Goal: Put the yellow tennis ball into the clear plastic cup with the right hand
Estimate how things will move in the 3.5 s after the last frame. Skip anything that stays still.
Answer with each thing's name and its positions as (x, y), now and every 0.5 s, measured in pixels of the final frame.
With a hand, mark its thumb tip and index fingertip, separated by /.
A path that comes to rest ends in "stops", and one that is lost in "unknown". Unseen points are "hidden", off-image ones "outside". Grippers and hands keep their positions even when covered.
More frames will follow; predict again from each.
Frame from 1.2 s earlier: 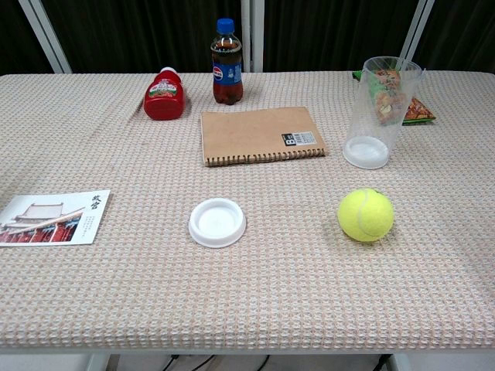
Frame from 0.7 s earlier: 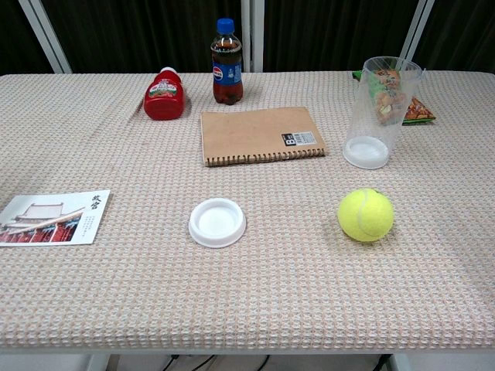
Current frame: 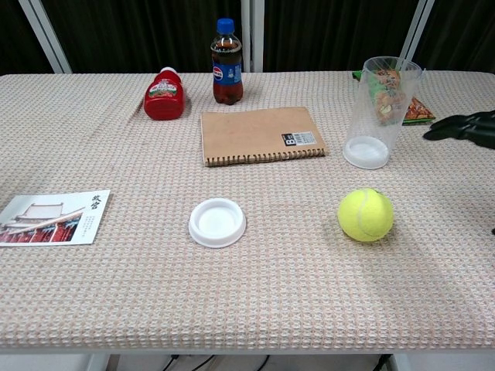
yellow tennis ball: (365, 215) (365, 215) (368, 214) (387, 174) (422, 24) (418, 20) (392, 78) (372, 141)
right robot hand: (493, 231)/(424, 137) (398, 246)/(339, 167) (383, 249)/(329, 181) (394, 201)/(360, 157) (420, 56)/(397, 5) (416, 45)/(398, 6) (404, 65)/(387, 10) (405, 71)/(385, 4)

